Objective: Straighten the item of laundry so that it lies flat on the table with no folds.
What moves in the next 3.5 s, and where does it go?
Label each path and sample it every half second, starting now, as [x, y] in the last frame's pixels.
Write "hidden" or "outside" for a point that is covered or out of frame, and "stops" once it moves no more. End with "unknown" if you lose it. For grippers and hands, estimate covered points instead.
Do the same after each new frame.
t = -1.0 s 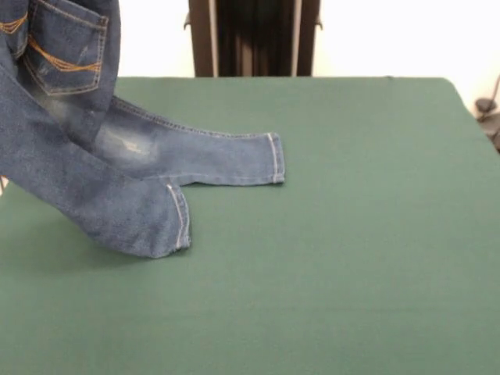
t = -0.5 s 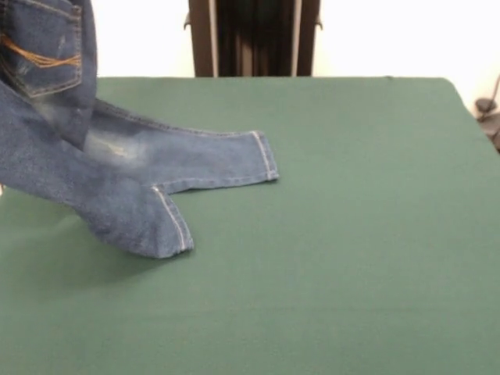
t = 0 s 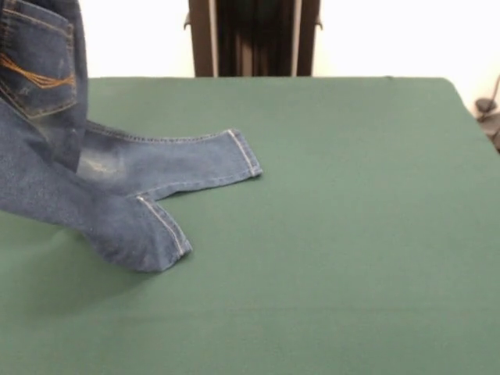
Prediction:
blue denim jeans: [70, 152] [89, 141] [129, 112] [228, 93] [298, 66] [344, 48] [381, 73] [426, 96]

